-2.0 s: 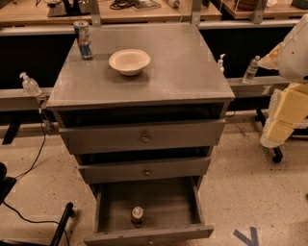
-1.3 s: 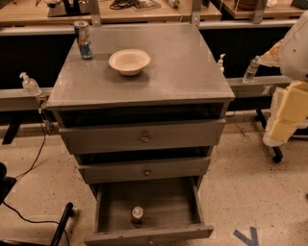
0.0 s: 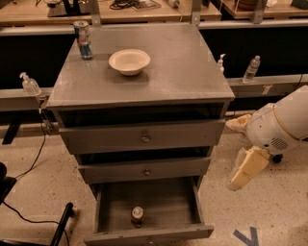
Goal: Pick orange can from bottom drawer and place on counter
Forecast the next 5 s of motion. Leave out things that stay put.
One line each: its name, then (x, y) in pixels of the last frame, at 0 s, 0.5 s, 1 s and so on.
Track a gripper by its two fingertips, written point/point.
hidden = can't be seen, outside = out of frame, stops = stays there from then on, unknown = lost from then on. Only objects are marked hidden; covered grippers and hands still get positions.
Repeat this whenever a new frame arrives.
robot gripper with yellow fingers: (227, 123)/(232, 187) (211, 136)/(212, 190) (202, 143)/(199, 193) (200, 146)/(197, 198) (193, 159)/(187, 211) (186, 166)/(175, 216) (182, 169)/(170, 218) (171, 170)/(162, 217) (160, 175)/(154, 220) (158, 178)/(154, 221) (153, 185)/(151, 225)

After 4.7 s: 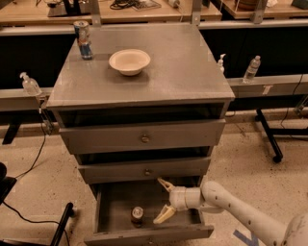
orange can: (138, 217) (138, 217) (138, 217) (138, 217) (138, 217) (136, 216) (140, 209) (145, 198) (156, 189) (169, 175) (183, 153)
robot gripper with yellow fingers: (158, 179)/(154, 222) (151, 189)/(149, 226) (144, 198)/(143, 231) (141, 200)/(139, 229) (137, 203)/(134, 221) (135, 203)/(132, 219) (137, 196)/(136, 213) (143, 185)/(143, 203) (154, 174)/(155, 192) (166, 159)/(168, 178) (180, 135)/(182, 153)

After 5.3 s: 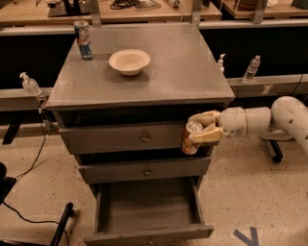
orange can: (192, 138) (195, 130) (198, 123) (198, 91) (197, 77) (195, 69) (194, 69) (192, 68) (192, 71) stops
robot gripper with yellow fingers: (189, 119)/(191, 137) (193, 111)/(194, 129) (196, 103)/(198, 122) (197, 69)/(202, 89) (196, 53)/(199, 71) (194, 46)/(195, 60) (194, 46)/(192, 58) (192, 45)/(190, 57) (192, 46)/(188, 57) (199, 41)/(193, 62) (203, 37)/(198, 62)

